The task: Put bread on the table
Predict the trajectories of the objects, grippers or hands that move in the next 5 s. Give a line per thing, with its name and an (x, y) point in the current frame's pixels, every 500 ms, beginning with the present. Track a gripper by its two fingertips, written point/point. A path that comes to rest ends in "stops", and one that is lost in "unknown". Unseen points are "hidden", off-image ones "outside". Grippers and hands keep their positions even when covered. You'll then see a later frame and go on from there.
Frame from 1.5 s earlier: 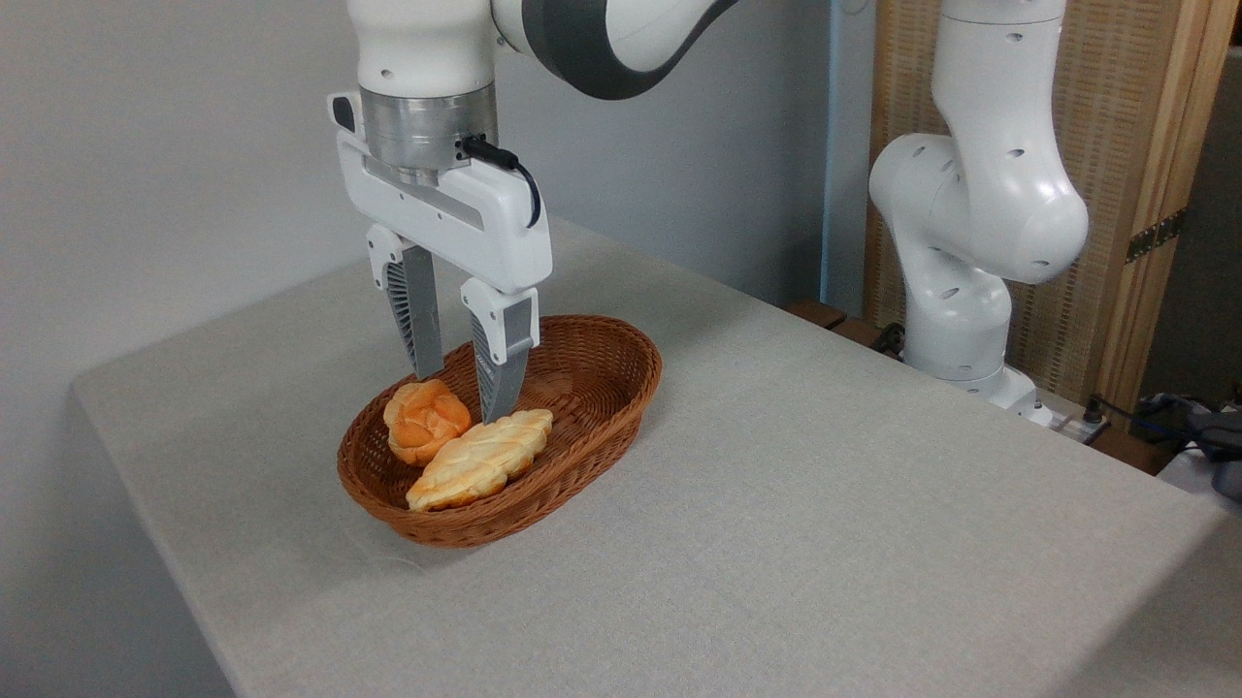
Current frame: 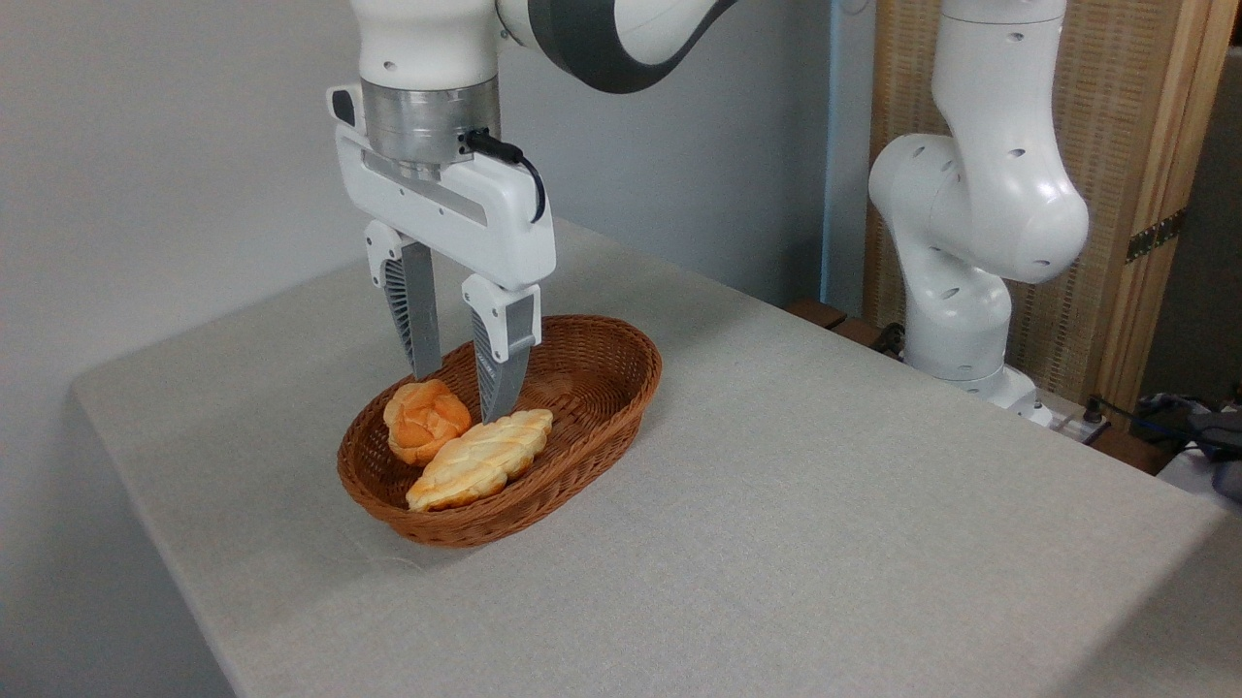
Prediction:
round orange bread roll: (427, 421) (425, 420) (423, 419) (421, 419) (426, 424) (431, 429) (440, 431) (449, 434) (481, 467) (506, 562) (489, 578)
robot gripper: (423, 378)/(493, 421) (419, 382)/(481, 425) (414, 386)/(470, 428) (409, 390)/(458, 432) (418, 397)/(449, 424) (427, 405)/(441, 415) (431, 401)/(447, 412) (434, 396)/(454, 409) (462, 425)/(483, 440) (503, 502)/(526, 512) (477, 475)/(543, 523)

